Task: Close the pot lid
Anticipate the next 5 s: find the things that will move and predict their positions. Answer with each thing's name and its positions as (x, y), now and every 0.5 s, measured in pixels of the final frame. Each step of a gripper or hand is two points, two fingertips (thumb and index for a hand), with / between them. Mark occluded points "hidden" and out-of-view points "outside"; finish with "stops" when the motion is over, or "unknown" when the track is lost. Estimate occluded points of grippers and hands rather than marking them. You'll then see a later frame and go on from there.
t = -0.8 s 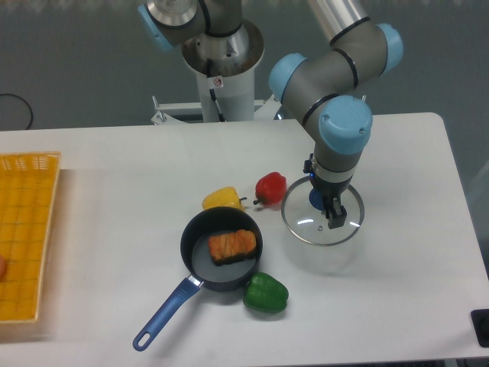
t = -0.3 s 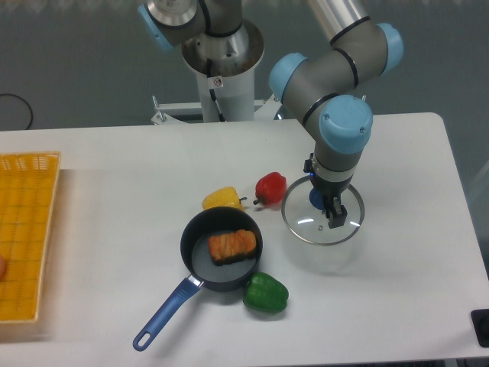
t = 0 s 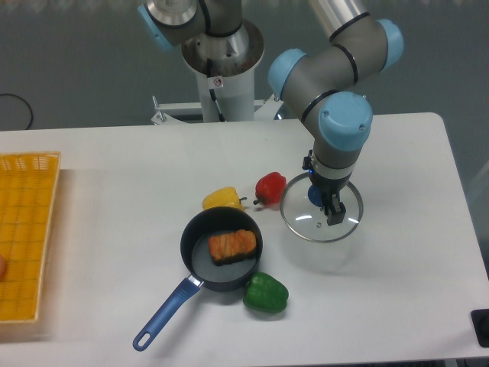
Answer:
glass pot lid with blue knob: (321, 207) (303, 209) (271, 218) (242, 232) (231, 237) (225, 239) (219, 241) (219, 242) stops
gripper: (325, 212)/(316, 189) (310, 211)/(300, 187) (274, 220)/(264, 197) (248, 237)/(235, 213) (226, 244)/(213, 222) (223, 246)/(210, 223) (223, 246)/(210, 223) (224, 246)/(211, 223) (224, 247)/(211, 224) stops

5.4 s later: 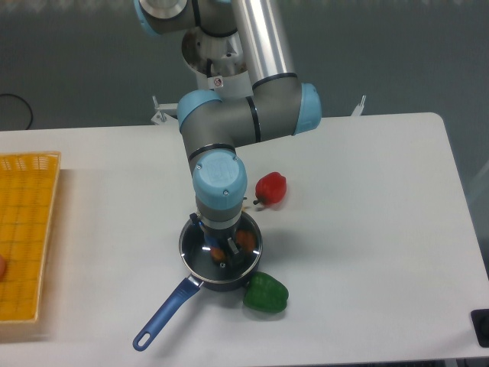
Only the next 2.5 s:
human hand: outside outside outside (133, 340)/(136, 335) (151, 322)/(160, 340) (154, 322)/(167, 326)
gripper: (225, 249)/(212, 227) (226, 251)/(212, 227) (227, 252)/(211, 225) (233, 253)/(212, 217) (302, 233)/(281, 197) (364, 228)/(351, 190)

